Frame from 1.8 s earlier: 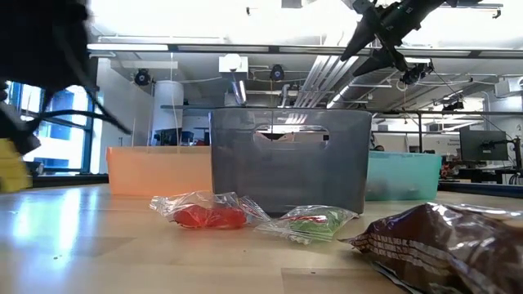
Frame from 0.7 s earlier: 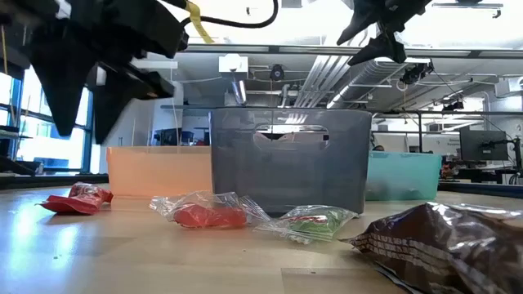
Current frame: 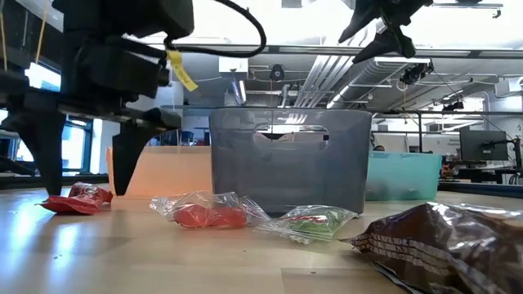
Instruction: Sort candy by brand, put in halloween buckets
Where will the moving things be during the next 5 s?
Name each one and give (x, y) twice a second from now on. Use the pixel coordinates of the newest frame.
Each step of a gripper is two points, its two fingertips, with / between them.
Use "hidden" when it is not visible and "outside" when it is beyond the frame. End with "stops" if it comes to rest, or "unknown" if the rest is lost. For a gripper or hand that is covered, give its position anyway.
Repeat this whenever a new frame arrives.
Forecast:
red candy packet: (77, 200) (110, 165) (235, 34) (343, 69) hidden hidden hidden hidden hidden hidden hidden
robot's left gripper: (120, 196)/(61, 200) (105, 192)/(95, 192) (246, 23)/(245, 16) (352, 88)/(358, 84) (329, 97)/(342, 84) (252, 54)/(262, 34) (220, 56)/(232, 38) (220, 59)/(231, 42) stops
robot's right gripper: (340, 44)/(353, 63) (342, 47)/(355, 65) (348, 8)/(358, 30) (352, 2)/(361, 22) (361, 18)/(372, 36) (388, 74)/(398, 93) outside outside outside outside outside

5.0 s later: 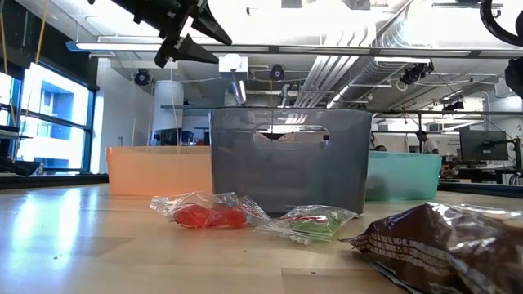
orange gummy in clear wrapper: hidden hidden hidden hidden (346, 38) (307, 71) (302, 157) (312, 198) stops
robot's left gripper: (219, 60)/(231, 44) (219, 60)/(231, 44) (219, 60)/(231, 44) (219, 60)/(231, 43) (219, 32)/(229, 12) (218, 32)/(227, 11) (219, 31)/(228, 10) (221, 27)/(228, 6) (223, 24)/(230, 0) (223, 30)/(231, 11) (217, 42)/(226, 26)
robot's right gripper: outside outside outside outside (405, 60)/(405, 61) (257, 60)/(257, 61) (255, 65)/(260, 87) (396, 51)/(386, 78) (390, 119)/(412, 123) (391, 163)/(409, 160) (390, 179)/(405, 174)

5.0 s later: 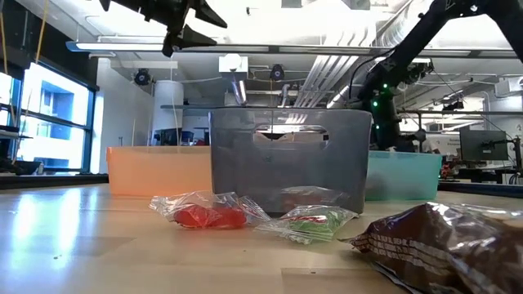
orange gummy in clear wrapper: hidden hidden hidden (328, 108) (311, 73) (293, 187) stops
robot's left gripper: (217, 42)/(226, 26) (216, 50)/(225, 34) (215, 53)/(224, 37) (208, 56)/(219, 44) (210, 65)/(217, 48) (198, 70)/(205, 52) (159, 118)/(172, 114) (140, 166)/(154, 165) (136, 183)/(150, 181) (144, 160)/(145, 160) (207, 81)/(207, 81)
robot's right gripper: (390, 179)/(405, 174) (395, 185)/(404, 182) (394, 173)/(394, 173) (323, 103)/(323, 103) (296, 68)/(296, 68) (281, 121)/(288, 127) (309, 80)/(324, 95) (317, 87)/(332, 100) (318, 86)/(333, 99) (317, 85)/(332, 98) (325, 62)/(339, 72)

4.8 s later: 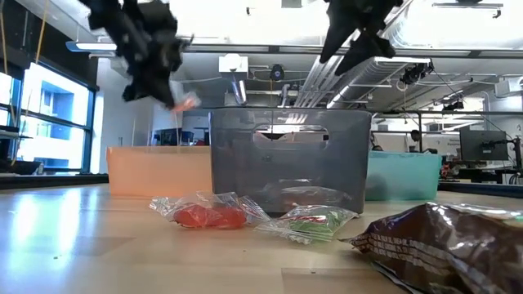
red gummy in clear wrapper: (209, 212) (209, 212) (209, 212) (209, 212) (209, 212) (211, 210) (187, 204) (59, 209) (34, 212) (33, 213) (52, 186)
robot's left gripper: (174, 107)/(174, 107) (257, 83)/(257, 82) (250, 77)/(252, 54) (151, 81)/(143, 53) (166, 124)/(151, 95) (183, 204)/(182, 190) (176, 206)/(174, 204) (147, 32)/(147, 32) (119, 97)/(111, 88) (71, 198)/(37, 184) (72, 228)/(46, 227)
robot's right gripper: (322, 65)/(336, 76) (325, 65)/(339, 74) (325, 65)/(339, 74) (328, 49)/(343, 66) (398, 44)/(413, 59) (410, 44)/(417, 58) (402, 44)/(411, 57) (398, 44)/(409, 57) (395, 44)/(406, 56) (392, 41)/(403, 55) (390, 40)/(402, 54)

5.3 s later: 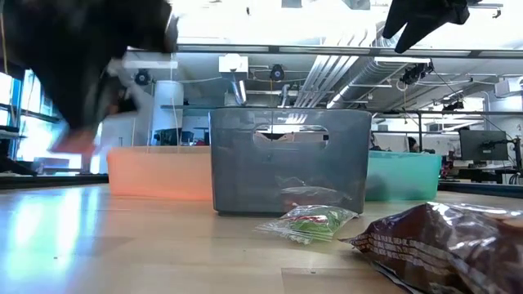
red gummy in clear wrapper: (78, 143) (240, 50) (271, 81) (269, 143) (268, 193) stops
red gummy in clear wrapper: hidden hidden hidden hidden hidden hidden hidden (3, 95) (154, 80) (312, 125) (319, 184)
robot's left gripper: (88, 148)/(86, 146) (261, 3)/(261, 3) (277, 67)/(283, 52) (59, 25)/outside outside outside outside outside (215, 22)/(214, 21) (289, 88)/(289, 82) (190, 50)/(185, 28)
robot's right gripper: (386, 40)/(398, 53) (375, 42)/(388, 53) (372, 41)/(386, 53) (375, 40)/(388, 53) (374, 40)/(387, 53) (374, 40)/(387, 53) (373, 40)/(387, 53) (374, 40)/(388, 53) (368, 38)/(382, 51) (365, 37)/(380, 50) (472, 36)/(478, 56)

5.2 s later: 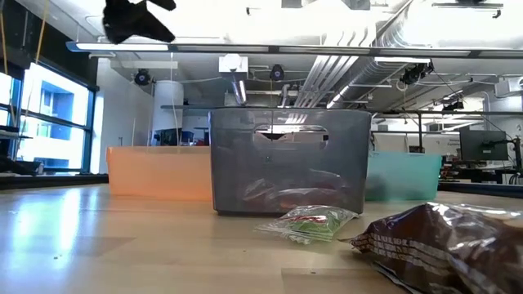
green gummy in clear wrapper: hidden hidden hidden hidden (288, 38) (275, 113) (261, 189) stops
green gummy in clear wrapper: (309, 224) (309, 224) (309, 224) (309, 224) (309, 224) (309, 224) (309, 224) (309, 224) (309, 224) (302, 212) (291, 194)
robot's left gripper: (174, 41)/(176, 13) (168, 43)/(172, 14) (168, 44)/(172, 15) (172, 44)/(177, 19) (172, 44)/(177, 19) (171, 45)/(176, 20) (170, 46)/(175, 22) (167, 50)/(172, 28) stops
robot's right gripper: outside outside outside outside (276, 23)/(277, 24) (253, 27)/(265, 58) outside/(256, 16) (336, 139)/(261, 137) (348, 212)/(269, 203) (327, 239)/(285, 230) (235, 128)/(230, 127)

